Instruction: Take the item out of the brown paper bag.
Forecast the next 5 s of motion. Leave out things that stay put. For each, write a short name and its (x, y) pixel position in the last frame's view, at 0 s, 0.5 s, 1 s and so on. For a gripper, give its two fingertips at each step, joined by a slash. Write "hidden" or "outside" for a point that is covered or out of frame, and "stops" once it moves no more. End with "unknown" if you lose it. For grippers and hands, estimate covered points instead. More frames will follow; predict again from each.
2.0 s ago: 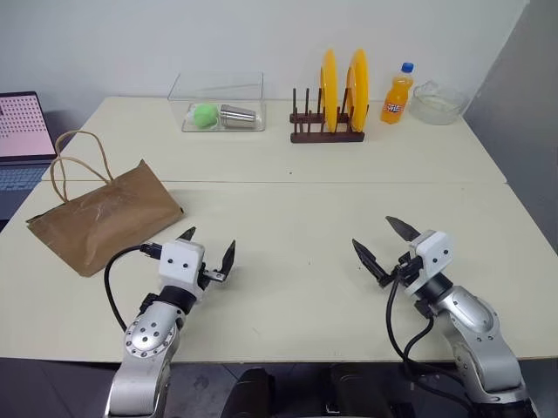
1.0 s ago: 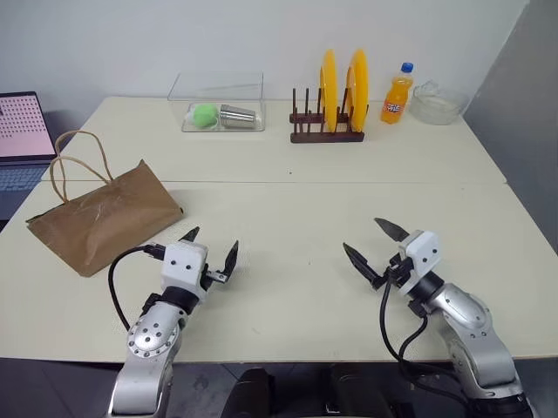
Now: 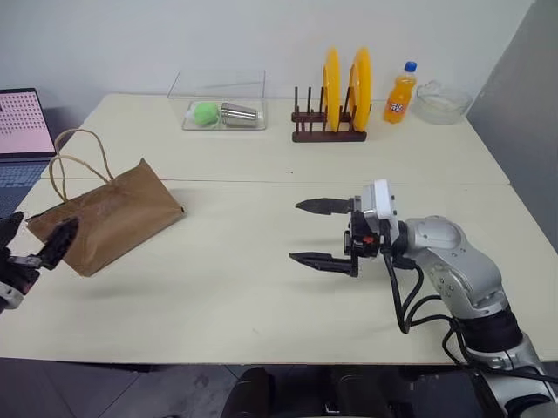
brown paper bag: (105, 217) (105, 217) (98, 219) (102, 214) (114, 204) (215, 174) (257, 169) (262, 164) (290, 164) (279, 174) (273, 176)
left gripper: (23, 212)/(78, 218) (27, 187)/(75, 192) (51, 150)/(91, 163) (79, 135)/(98, 143) (111, 110)/(117, 115) (207, 77)/(210, 82) (284, 80)/(288, 84) (296, 72)/(299, 76) (303, 76)/(307, 80) (299, 91)/(303, 95) (277, 101)/(290, 125)
right gripper: (296, 206)/(289, 254) (288, 192)/(282, 242) (292, 190)/(286, 241) (296, 189)/(288, 239) (303, 190)/(294, 239) (333, 199)/(318, 241) (362, 199)/(339, 231) (367, 197)/(342, 229) (368, 198)/(343, 229) (365, 200)/(339, 232) (358, 189)/(333, 224)

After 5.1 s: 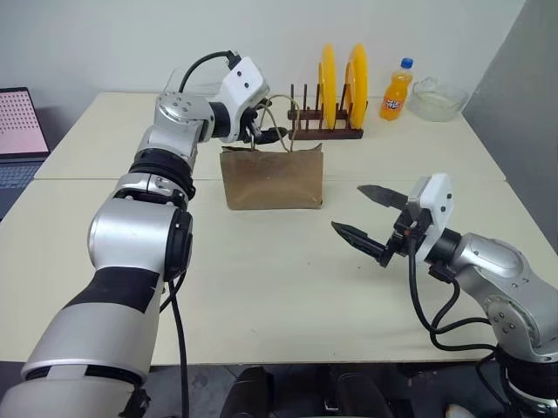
brown paper bag: (272, 177) (271, 177) (269, 177) (269, 178) (269, 178) (269, 178) (269, 182) (269, 186) (269, 197) (271, 227) (272, 227)
left gripper: (272, 103)/(288, 132) (250, 108)/(272, 141) (230, 119)/(253, 152) (209, 144)/(237, 175) (206, 172)/(242, 200) (208, 190)/(247, 217) (213, 192)/(253, 220) (219, 196)/(257, 225) (223, 209)/(258, 242) (229, 220)/(257, 260) (245, 223)/(250, 273)
right gripper: (357, 187)/(331, 222) (354, 181)/(328, 218) (353, 183)/(327, 221) (348, 175)/(325, 209) (329, 135)/(319, 151) (310, 129)/(308, 134) (297, 150)/(297, 156) (289, 170)/(289, 177) (293, 185)/(293, 191) (298, 203)/(297, 213) (322, 231)/(320, 260)

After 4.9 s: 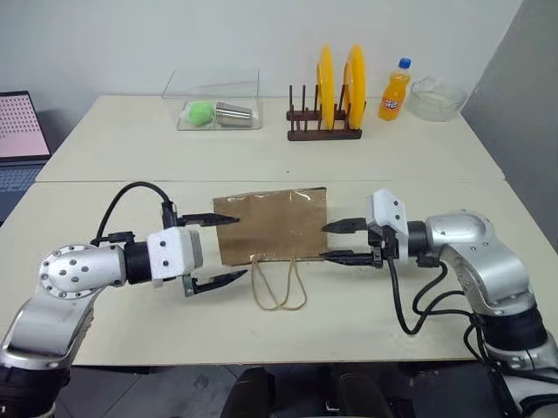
brown paper bag: (272, 227) (272, 227) (272, 227) (274, 221) (275, 214) (275, 210) (275, 210) (283, 206) (280, 207) stops
left gripper: (240, 219)/(248, 271) (264, 238)/(260, 283) (285, 254)/(269, 294) (289, 244)/(280, 268) (292, 234)/(290, 242) (293, 223)/(292, 228) (291, 219)/(290, 224) (294, 187)/(296, 191) (289, 146)/(291, 150) stops
right gripper: (321, 228)/(319, 255) (329, 243)/(321, 279) (337, 257)/(324, 300) (333, 262)/(325, 308) (329, 267)/(325, 317) (296, 259)/(298, 300) (280, 265)/(282, 276) (284, 272)/(285, 276) (284, 279)/(285, 283) (297, 278)/(299, 297) (298, 252)/(299, 279)

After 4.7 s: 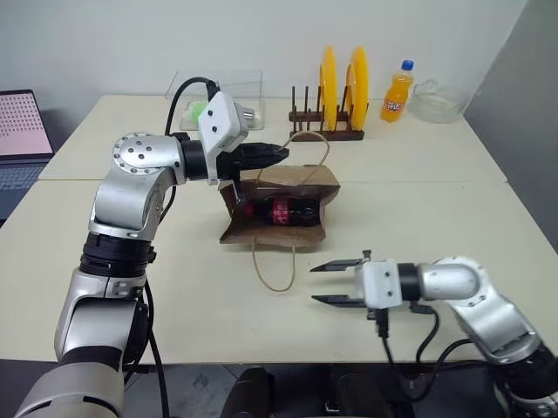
cola bottle with red cap: (284, 211) (283, 211) (281, 212) (281, 212) (280, 211) (275, 208) (264, 214) (284, 175) (364, 146) (395, 185) (398, 208)
left gripper: (288, 149)/(289, 153) (287, 149)/(289, 154) (287, 150)/(288, 154) (288, 149)/(289, 153) (290, 149)/(290, 153) (284, 149)/(285, 154) (276, 150)/(278, 154) (273, 151)/(275, 155) (272, 154)/(273, 158) stops
right gripper: (310, 271)/(311, 297) (291, 239)/(291, 267) (272, 208)/(271, 237) (272, 199)/(270, 230) (275, 197)/(273, 227) (272, 194)/(270, 224) (265, 198)/(263, 231) (291, 159)/(282, 201) (373, 132)/(356, 171) (401, 170)/(388, 203) (413, 183)/(405, 218)

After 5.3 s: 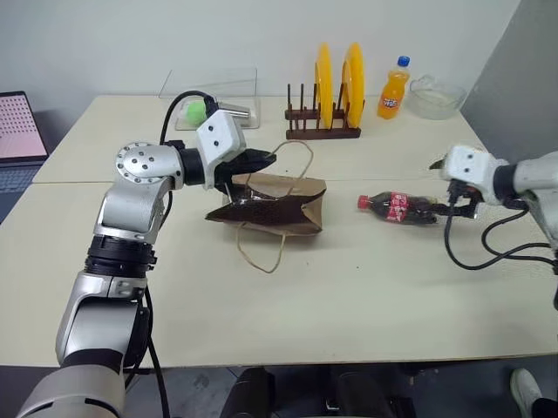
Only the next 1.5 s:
brown paper bag: (271, 205) (273, 199) (271, 191) (275, 186)
left gripper: (276, 155)/(276, 159) (280, 133)/(282, 141) (221, 141)/(244, 158) (174, 185)/(214, 202)
right gripper: (429, 168)/(422, 207) (367, 188)/(341, 231) (379, 187)/(345, 219) (396, 199)/(356, 218)

